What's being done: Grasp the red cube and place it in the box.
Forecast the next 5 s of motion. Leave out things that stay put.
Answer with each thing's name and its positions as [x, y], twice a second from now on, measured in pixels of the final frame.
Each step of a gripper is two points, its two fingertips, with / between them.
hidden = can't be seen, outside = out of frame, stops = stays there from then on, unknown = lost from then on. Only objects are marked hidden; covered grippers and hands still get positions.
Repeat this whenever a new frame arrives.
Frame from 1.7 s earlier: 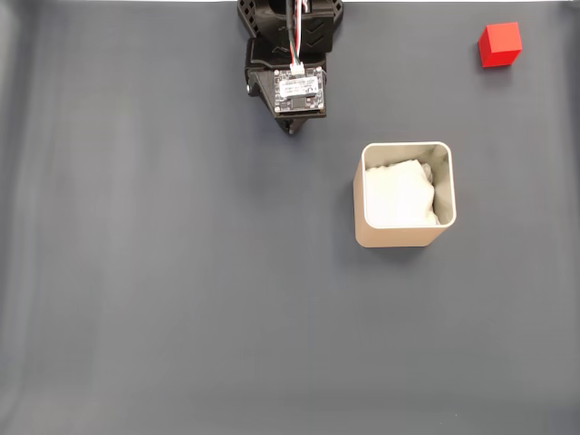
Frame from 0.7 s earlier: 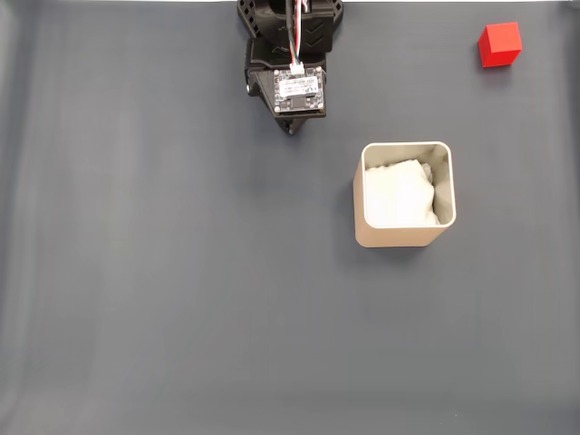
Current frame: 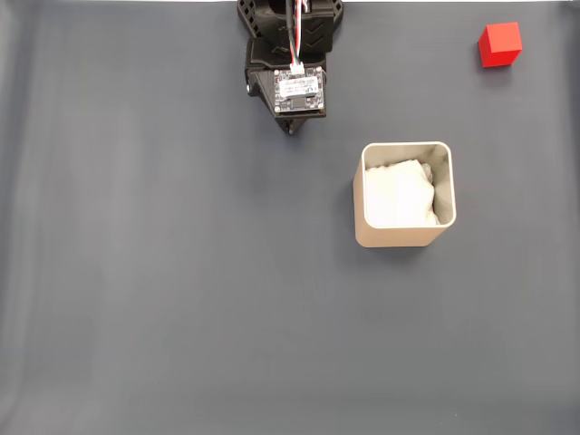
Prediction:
black gripper: [289, 134]/[293, 134] [289, 138]/[293, 139] [288, 142]/[293, 143] [287, 160]/[293, 161] [289, 168]/[296, 169] [320, 168]/[328, 167] [383, 116]/[391, 112] [443, 57]/[449, 50] [460, 26]/[465, 14] [472, 28]/[475, 0] [481, 41]/[485, 0]

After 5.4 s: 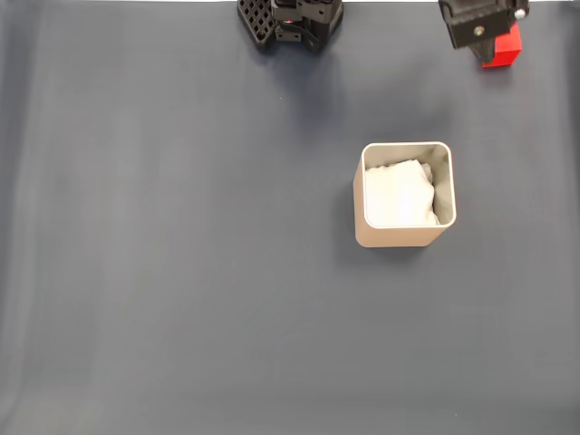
black gripper: [487, 61]/[490, 2] [503, 81]/[503, 18] [520, 70]/[517, 9] [536, 52]/[529, 0] [521, 56]/[517, 3] [506, 60]/[504, 6] [500, 63]/[499, 9] [500, 66]/[498, 12] [499, 69]/[498, 15] [499, 72]/[497, 18] [498, 75]/[496, 21]

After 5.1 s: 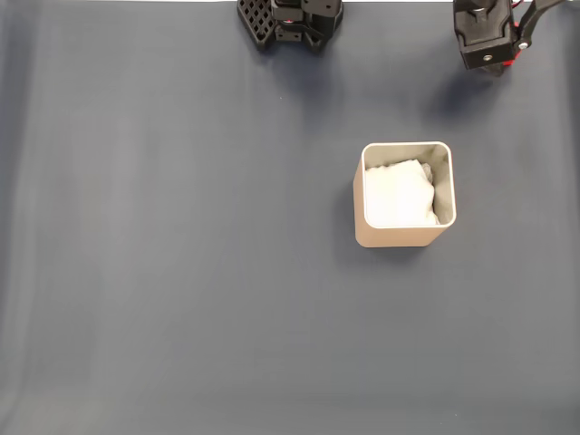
red cube: [500, 44] [499, 48] [498, 52] [498, 55] [505, 53] [505, 58] [478, 92] [451, 126] [431, 150] [419, 164] [411, 175]
black gripper: [498, 75]/[496, 22] [496, 75]/[495, 29] [495, 75]/[495, 35] [495, 74]/[496, 40] [498, 72]/[504, 38] [495, 76]/[506, 42] [464, 109]/[486, 78] [432, 142]/[466, 113] [409, 164]/[449, 136] [396, 177]/[438, 149] [396, 178]/[444, 147]

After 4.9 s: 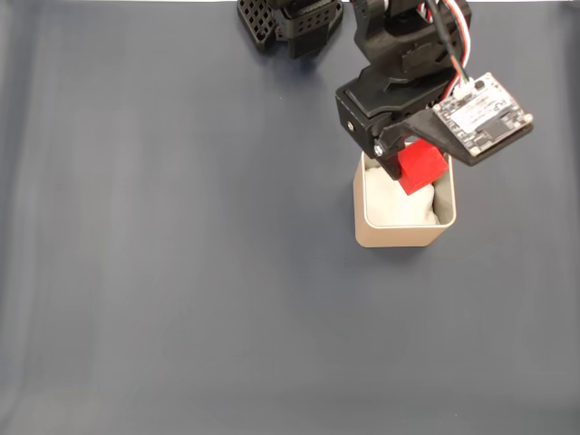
red cube: [420, 166] [395, 200] [400, 208] stops
black gripper: [397, 179]/[441, 151] [395, 176]/[451, 137] [394, 176]/[450, 136] [374, 176]/[428, 144] [328, 178]/[378, 163] [314, 158]/[351, 150] [300, 139]/[324, 136] [295, 128]/[301, 128] [289, 136]/[294, 136] [296, 134]/[301, 134] [296, 134]/[300, 134]

